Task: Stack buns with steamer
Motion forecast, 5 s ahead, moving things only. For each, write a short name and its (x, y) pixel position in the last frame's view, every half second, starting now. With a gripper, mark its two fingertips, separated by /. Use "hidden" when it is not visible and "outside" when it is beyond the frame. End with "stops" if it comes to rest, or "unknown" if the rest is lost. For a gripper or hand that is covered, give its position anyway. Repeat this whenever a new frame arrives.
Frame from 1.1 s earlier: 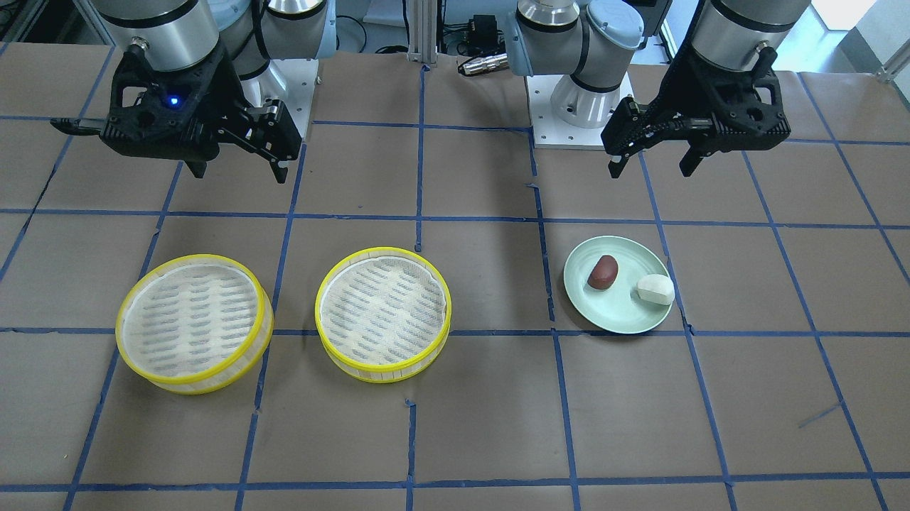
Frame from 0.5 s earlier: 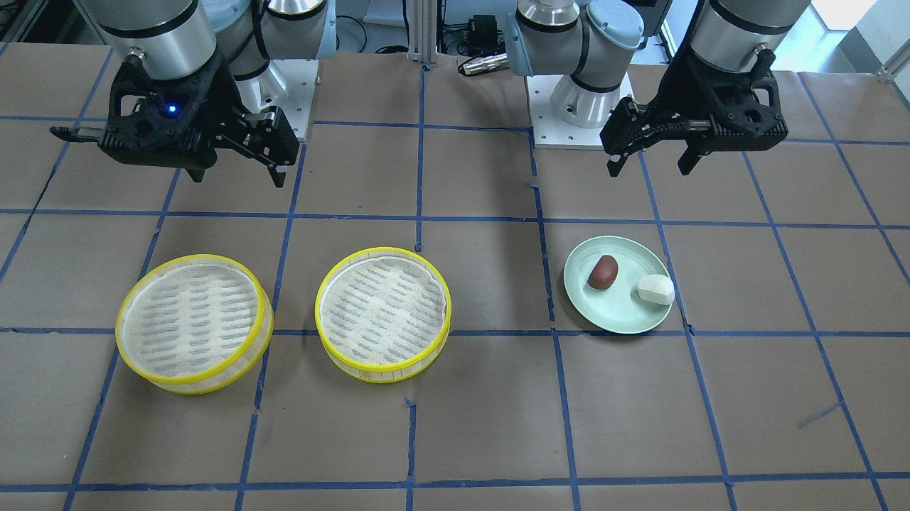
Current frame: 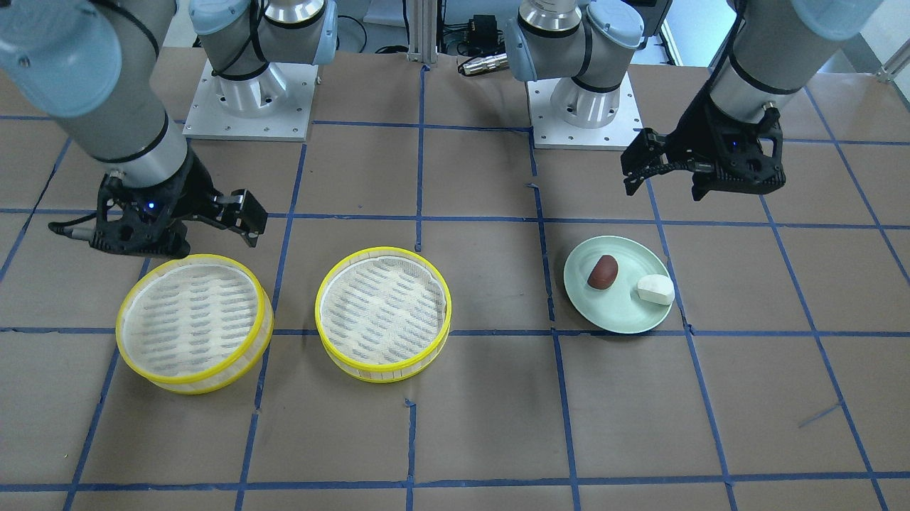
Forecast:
yellow-rimmed steamer basket: (195, 322) (195, 322) (195, 322) (195, 322) (192, 316) (186, 302) (221, 292) (285, 290) (335, 294) (386, 298) (381, 297)
white bun: (654, 290) (654, 290) hidden hidden hidden (442, 281) (418, 311) (391, 345) hidden hidden hidden
robot's left gripper: (694, 215)/(637, 211) (687, 290)/(636, 284) (678, 296)/(630, 290) (670, 286)/(650, 284) (654, 288)/(651, 288) (501, 280)/(498, 280) (443, 270)/(423, 271) (503, 282)/(450, 279) (614, 288)/(565, 279) (635, 279)/(589, 271) (625, 271)/(586, 265)
robot's right gripper: (235, 263)/(173, 259) (160, 305)/(104, 306) (152, 314)/(101, 317) (144, 318)/(121, 320) (122, 318)/(117, 318) (92, 299)/(87, 300) (147, 293)/(142, 294) (230, 291)/(225, 292) (307, 302)/(302, 303) stops

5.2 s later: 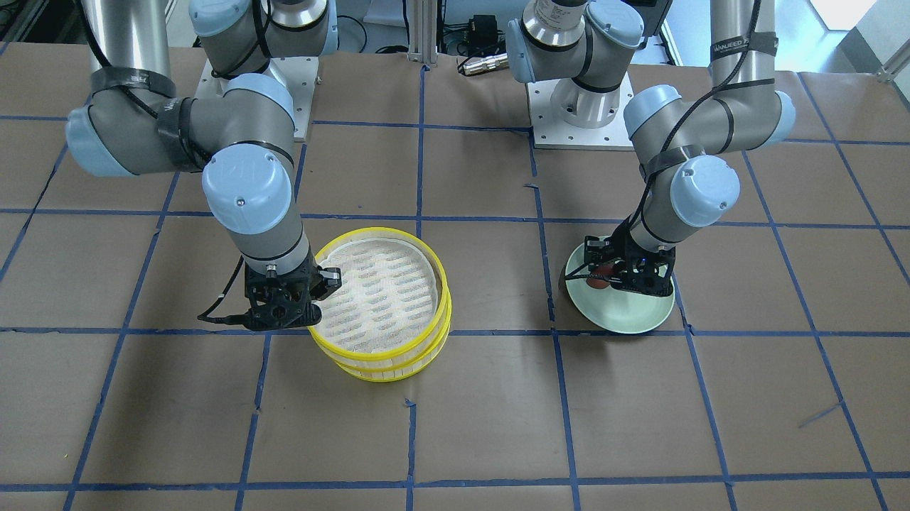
brown bun: (603, 271) (610, 273) (614, 273) (571, 264) (528, 268) (483, 290) (437, 313) (424, 319) stops
robot's left gripper: (618, 271)/(588, 266) (607, 274)/(604, 273) (619, 267)/(615, 266) (571, 252)/(567, 251) (496, 247)/(492, 247) (419, 272)/(404, 271) (465, 269)/(405, 262) (622, 220)/(553, 207) (680, 177)/(607, 168) (673, 171)/(603, 163) (673, 170)/(603, 162)
robot's right gripper: (307, 304)/(302, 304) (309, 303)/(303, 304) (316, 300)/(310, 301) (326, 297)/(301, 299) (286, 230)/(216, 230) (272, 168)/(200, 167) stops

